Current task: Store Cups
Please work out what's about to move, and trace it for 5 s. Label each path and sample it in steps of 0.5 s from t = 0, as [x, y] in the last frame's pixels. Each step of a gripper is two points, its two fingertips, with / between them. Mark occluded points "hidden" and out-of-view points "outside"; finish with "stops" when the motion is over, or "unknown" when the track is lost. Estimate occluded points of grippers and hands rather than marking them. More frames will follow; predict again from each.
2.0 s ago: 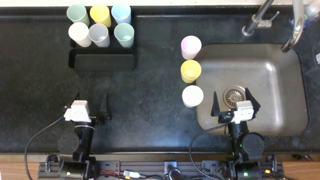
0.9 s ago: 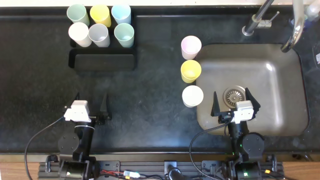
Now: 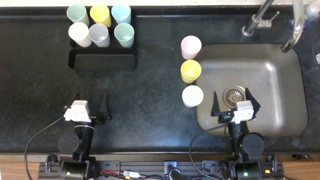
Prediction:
pink cup: [191, 48] [191, 48] [191, 48] [191, 48] [189, 47] [187, 46] [186, 46] [126, 47] [67, 48] [71, 49] [74, 50]
left gripper: [78, 92]/[106, 92] [74, 79]/[103, 79] [93, 27]/[129, 28] [154, 33]/[178, 41] [162, 37]/[179, 43] [169, 40]/[179, 44] [177, 44]/[179, 46] [117, 47]/[120, 47] [57, 51]/[61, 49] [62, 52]/[65, 50] [66, 53]/[70, 51]

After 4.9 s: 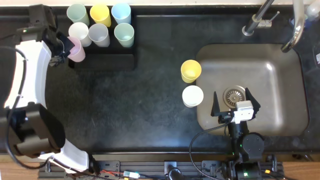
yellow cup: [190, 71] [190, 71] [190, 71] [190, 71] [190, 71] [189, 69] [158, 55] [98, 44] [95, 50] [95, 54] [96, 55]
left gripper: [66, 53]/[69, 51] [66, 56]/[73, 51] [69, 52]/[82, 47] [111, 51]/[129, 51] [174, 65]/[185, 69] [180, 67]/[184, 68] [149, 55]/[152, 56] [90, 48]/[93, 49] [87, 52]/[90, 53] [87, 55]/[91, 56] [88, 56]/[91, 57]

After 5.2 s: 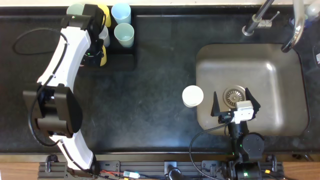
left gripper: [87, 57]/[91, 57] [85, 56]/[95, 58] [79, 54]/[96, 56] [69, 51]/[96, 52] [64, 55]/[98, 57] [81, 85]/[112, 91] [87, 89]/[115, 96] stops
right gripper: [215, 91]/[246, 87] [215, 91]/[246, 87] [215, 91]/[246, 87] [215, 91]/[246, 87] [215, 91]/[246, 87] [215, 91]/[246, 87] [215, 91]/[246, 87] [215, 91]/[246, 87] [215, 91]/[246, 87] [214, 91]/[245, 87] [221, 74]/[253, 72]

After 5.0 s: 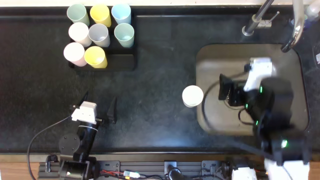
white cup: [193, 96] [193, 96] [193, 96] [193, 96] [191, 94] [172, 64] [152, 48] [137, 53] [126, 57] stops
right gripper: [221, 74]/[253, 72] [206, 92]/[234, 93] [198, 96]/[223, 95] [198, 96]/[207, 94] [197, 94]/[200, 93] [180, 66]/[184, 65] [160, 50]/[164, 49] [144, 55]/[147, 54] [131, 59]/[135, 56] [133, 56]/[141, 51] [135, 54]/[147, 46]

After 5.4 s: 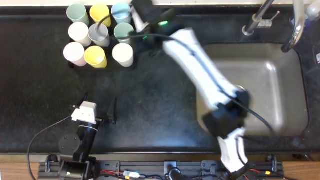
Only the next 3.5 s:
right gripper: [136, 52]/[152, 42] [219, 22]/[258, 20] [230, 84]/[273, 76] [219, 91]/[254, 86] [214, 92]/[244, 88] stops

